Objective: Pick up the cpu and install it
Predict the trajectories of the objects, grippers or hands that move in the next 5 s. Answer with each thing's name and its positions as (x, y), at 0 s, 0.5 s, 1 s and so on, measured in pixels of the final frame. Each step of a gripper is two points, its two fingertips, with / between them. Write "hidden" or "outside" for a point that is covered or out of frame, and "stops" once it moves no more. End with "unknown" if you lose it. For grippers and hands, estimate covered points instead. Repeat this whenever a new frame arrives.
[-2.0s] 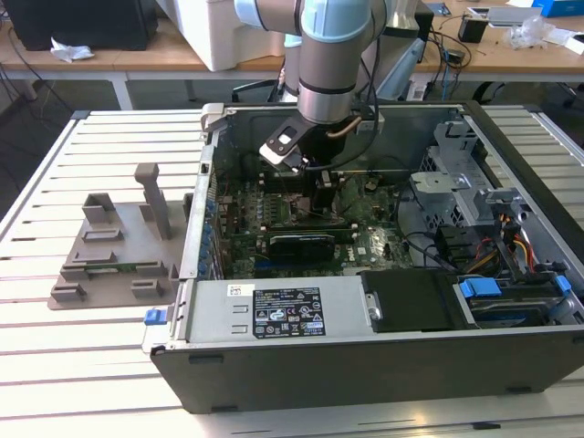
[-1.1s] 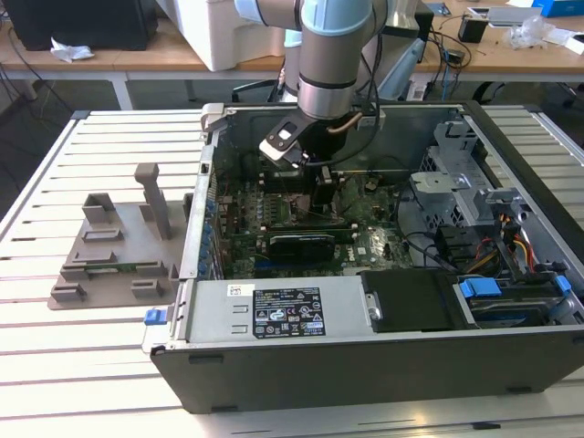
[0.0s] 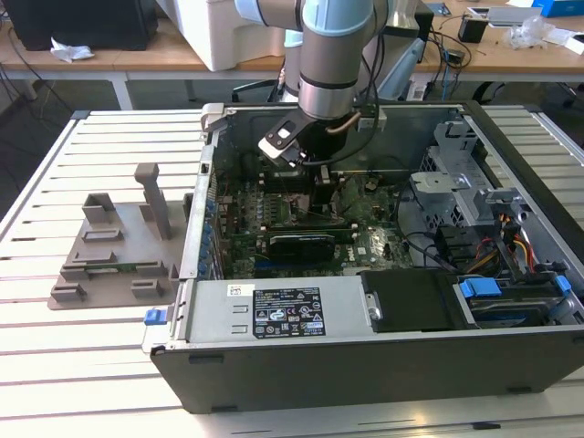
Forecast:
gripper: (314, 213)/(309, 196) (313, 214)/(309, 197) (314, 209)/(310, 192) (314, 200)/(311, 189) (313, 179)/(313, 179) (314, 167)/(314, 167) (314, 167)/(314, 167) (315, 167)/(315, 167) (337, 166)/(337, 166) (354, 169)/(354, 169) (370, 176)/(370, 176)

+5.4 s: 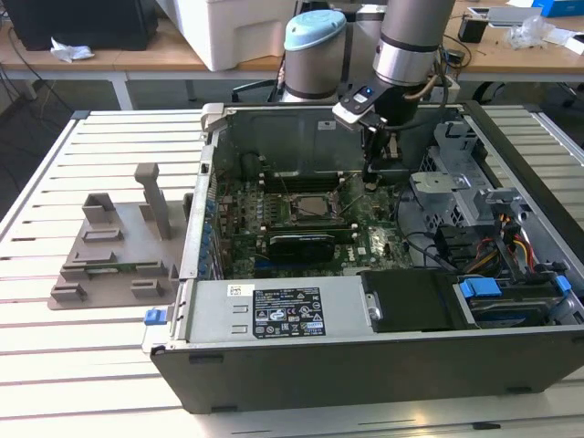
metal CPU socket load plate: (349, 193) (337, 197) (325, 201) (313, 205) stops
gripper: (365, 180)/(365, 180) (350, 181)/(350, 180) (343, 181)/(343, 181) (334, 182)/(334, 181) (322, 188)/(322, 188) (303, 195)/(303, 195) (293, 198)/(293, 198) (291, 199)/(291, 199) (291, 200)/(291, 200) (296, 200)/(296, 200) (298, 198)/(298, 198)

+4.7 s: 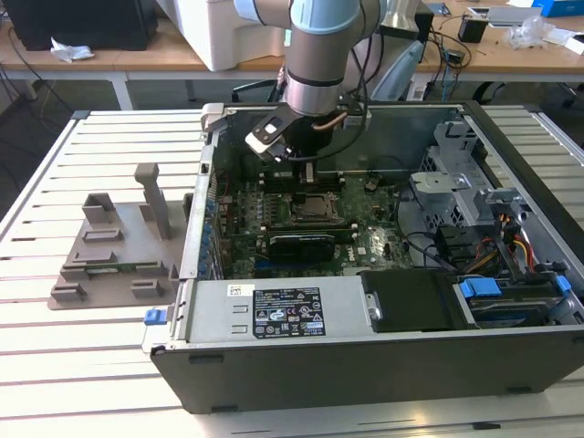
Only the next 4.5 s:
gripper: (297, 200)/(297, 200) (298, 196)/(298, 196) (299, 197)/(299, 196) (303, 200)/(303, 200) (311, 202)/(311, 202) (315, 197)/(314, 197) (316, 180)/(316, 180) (317, 169)/(317, 168) stops

